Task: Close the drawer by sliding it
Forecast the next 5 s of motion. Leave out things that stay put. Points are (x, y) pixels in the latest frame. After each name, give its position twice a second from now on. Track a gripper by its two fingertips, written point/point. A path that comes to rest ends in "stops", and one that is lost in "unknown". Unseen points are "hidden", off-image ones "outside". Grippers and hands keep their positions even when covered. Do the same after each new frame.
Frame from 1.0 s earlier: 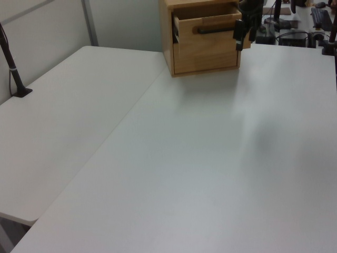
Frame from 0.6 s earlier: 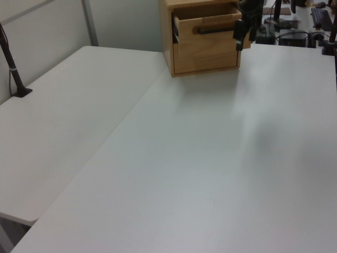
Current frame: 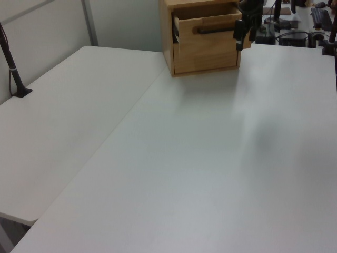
wooden drawer with black handle: (213, 31) (213, 31) (213, 31) (213, 31) (213, 30) (211, 27) (207, 23) stops
gripper: (251, 41)/(240, 50) (252, 41)/(239, 50) (249, 51)/(239, 54) (233, 49)/(230, 49) (217, 39)/(213, 39) (211, 33)/(207, 32) (213, 21)/(209, 19) (213, 19)/(207, 17) (223, 20)/(207, 19) (239, 33)/(225, 39) (248, 40)/(240, 50)

